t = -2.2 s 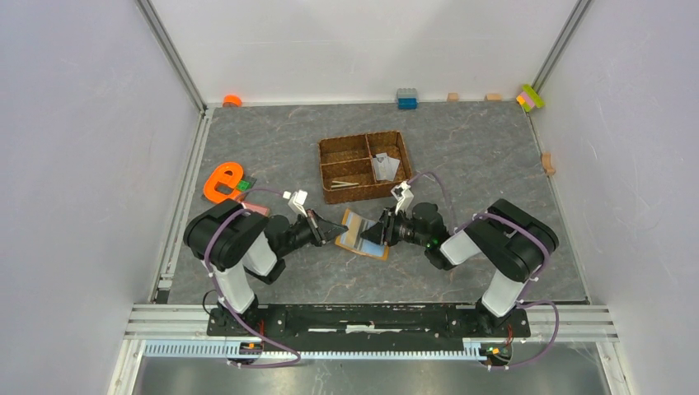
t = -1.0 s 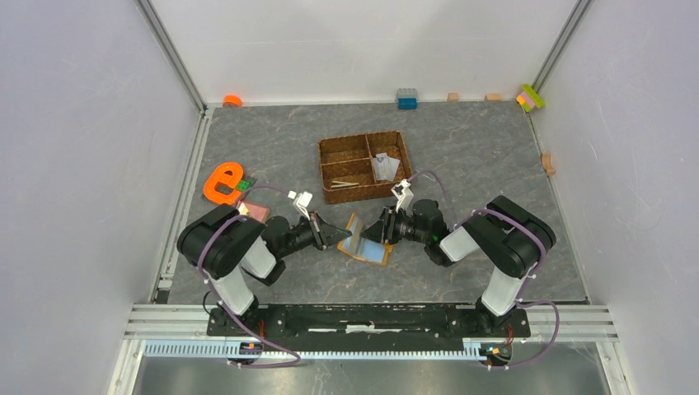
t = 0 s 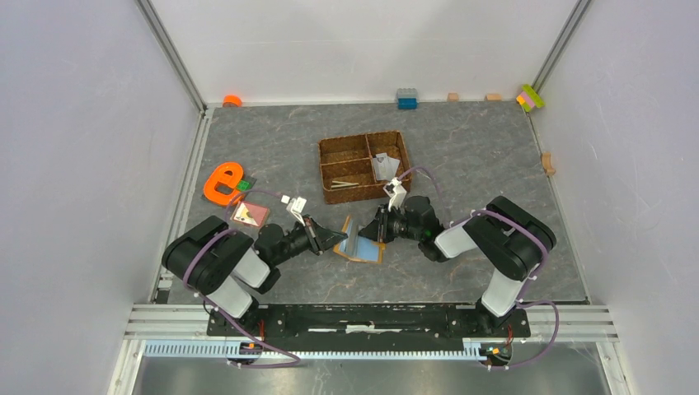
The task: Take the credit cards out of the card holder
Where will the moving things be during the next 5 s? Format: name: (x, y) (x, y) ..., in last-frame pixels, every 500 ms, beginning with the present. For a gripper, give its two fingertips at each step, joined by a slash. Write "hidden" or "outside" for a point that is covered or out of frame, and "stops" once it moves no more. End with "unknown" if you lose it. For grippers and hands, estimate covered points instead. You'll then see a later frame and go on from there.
robot's right gripper: (359, 232)/(361, 232) (359, 233)/(362, 233) (361, 232)/(367, 230) (352, 242)/(369, 231) (350, 240)/(368, 228) (344, 236)/(364, 224) (354, 230)/(376, 220) (353, 236)/(370, 227) (348, 239)/(367, 226) stops

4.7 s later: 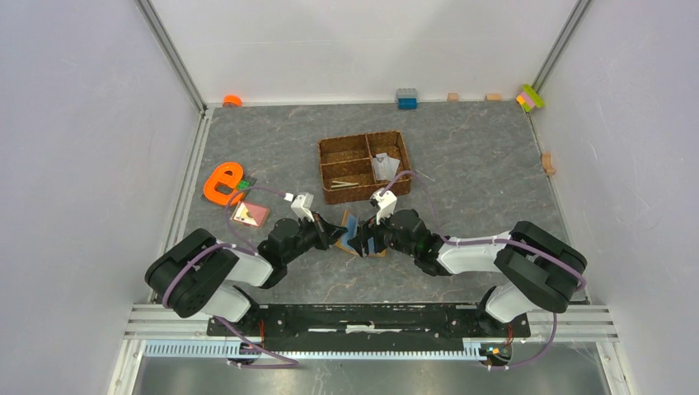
orange card holder: (360, 236) (362, 236) (360, 235) (360, 236) (353, 236) (348, 233) (351, 228) (357, 224) (363, 196) (364, 196) (365, 202)
black credit card: hidden hidden (353, 231) (350, 231) (343, 232) (338, 230) (341, 226) (348, 222) (354, 195) stops
robot's left gripper: (345, 228)/(345, 228) (346, 228)/(346, 228) (343, 228)/(348, 228) (343, 230)/(353, 231) (347, 230)/(347, 230) (332, 229)/(332, 229) (334, 222)/(334, 222) (340, 224)/(340, 224) (351, 195)/(351, 195) stops
robot's right gripper: (349, 240)/(368, 227) (348, 241)/(368, 227) (362, 236)/(373, 230) (365, 237)/(373, 233) (360, 241)/(380, 230) (373, 234)/(398, 225) (368, 237)/(389, 224) (369, 230)/(380, 221) (358, 200)/(371, 189) (364, 200)/(372, 194) (370, 208)/(373, 205)

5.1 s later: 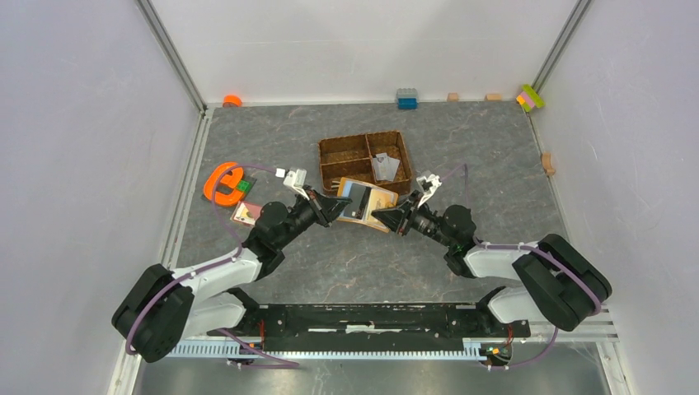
black credit card: (357, 201) (361, 209) (360, 214) (360, 214) (356, 213) (352, 211) (357, 211) (362, 212) stops
robot's left gripper: (348, 197)/(348, 197) (334, 199)/(345, 199) (326, 205)/(336, 206) (344, 207)/(355, 209) (352, 209)/(352, 209) (345, 207)/(345, 207) (349, 209)/(349, 209) (354, 209)/(354, 209) stops
robot's right gripper: (373, 211)/(375, 209) (377, 216)/(378, 215) (378, 220)/(379, 220) (376, 220)/(377, 220) (378, 219)/(381, 217) (391, 216)/(400, 210) (364, 227)/(369, 221) (367, 216)/(371, 213) (368, 217)/(374, 213) (367, 218)/(372, 214) (371, 214)/(373, 213)

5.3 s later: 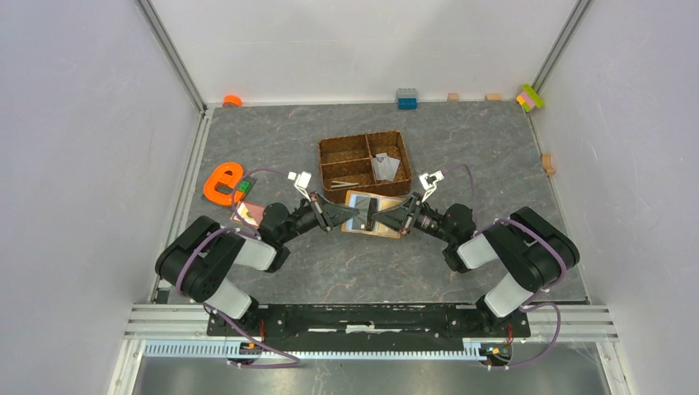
robot's right gripper: (372, 216)/(373, 215) (371, 217)/(372, 217) (371, 218)/(371, 218) (371, 220)/(371, 220) (370, 221)/(371, 220) (363, 225)/(364, 224) stops

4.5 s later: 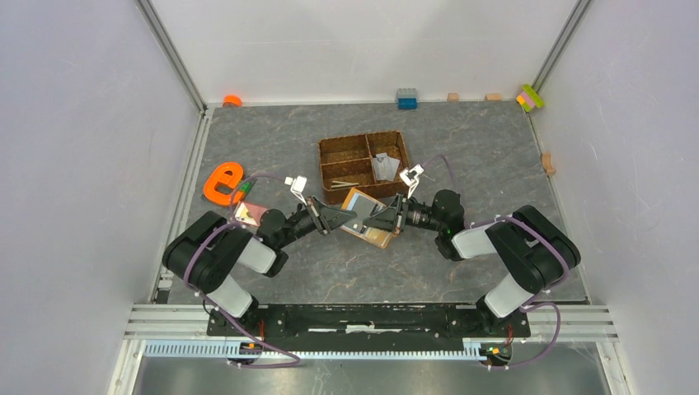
orange card holder: (368, 217) (365, 218) (355, 213) (346, 207) (332, 206) (316, 209) (314, 210) (311, 212) (309, 213) (309, 213) (319, 206)
black credit card: (359, 217) (356, 218) (361, 214) (367, 209) (367, 192) (364, 170) (360, 165) (355, 161) (351, 157) (346, 157) (345, 156)
robot's left gripper: (355, 212)/(355, 212) (352, 213)/(352, 213) (344, 209)/(344, 209) (336, 207)/(336, 207) (316, 203)/(316, 203) (302, 208)/(302, 208) (297, 210)/(297, 210) (298, 211)/(298, 211) (298, 212)/(298, 212) (298, 212)/(298, 212) (308, 206)/(308, 206)
robot's right gripper: (365, 220)/(365, 220) (363, 221)/(363, 221) (367, 219)/(367, 219) (371, 219)/(371, 219) (370, 207)/(370, 207) (358, 173)/(358, 173) (347, 156)/(347, 156) (346, 156)/(346, 156) (345, 149)/(346, 152) (346, 149)/(351, 154) (360, 195)/(378, 188)

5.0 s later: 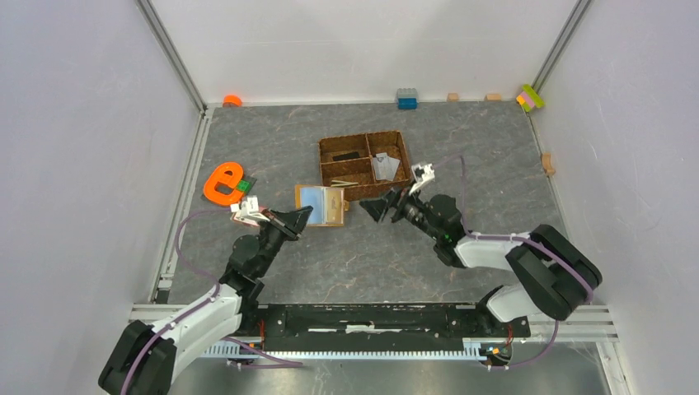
orange card holder: (320, 205) (337, 206) (345, 208) (349, 207) stops
robot's left gripper: (309, 206)/(309, 206) (324, 206)/(324, 206) (330, 208)/(330, 208) (336, 207)/(336, 207) (335, 205)/(335, 205) (336, 205)/(336, 205) (338, 205)/(338, 205) (340, 204)/(340, 204) (341, 204)/(341, 204) (332, 205)/(333, 205) (310, 203)/(318, 202)
robot's right gripper: (361, 200)/(379, 193) (363, 221)/(377, 207) (363, 217)/(374, 207) (363, 221)/(367, 217) (364, 222)/(366, 220) (365, 224)/(367, 221) (366, 225)/(368, 222) (366, 223)/(368, 220) (366, 216)/(367, 213) stops

